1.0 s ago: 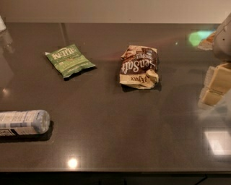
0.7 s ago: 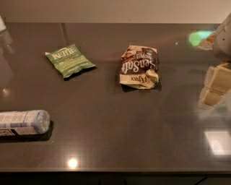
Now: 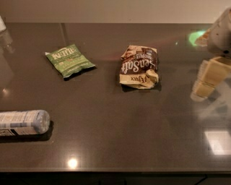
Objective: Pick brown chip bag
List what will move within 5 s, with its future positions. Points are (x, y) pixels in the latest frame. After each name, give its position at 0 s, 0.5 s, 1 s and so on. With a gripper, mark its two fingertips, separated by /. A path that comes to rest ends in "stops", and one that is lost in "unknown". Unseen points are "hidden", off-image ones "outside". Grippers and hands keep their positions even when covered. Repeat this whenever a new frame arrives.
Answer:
robot gripper: (196, 98)/(196, 43) (173, 81)/(180, 36) (160, 73)/(171, 33) (149, 72)/(162, 36) (142, 73)/(156, 41) (139, 76)/(152, 45) (135, 78)/(147, 50) (136, 77)/(145, 55) (137, 75)/(143, 61) (140, 70)/(143, 64) (144, 65)/(146, 60)

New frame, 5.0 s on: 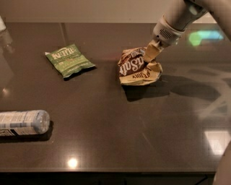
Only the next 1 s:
brown chip bag: (139, 67) (144, 61) (149, 54)
robot gripper: (144, 65)/(146, 60) (146, 55)/(148, 50) (148, 44)/(151, 41)

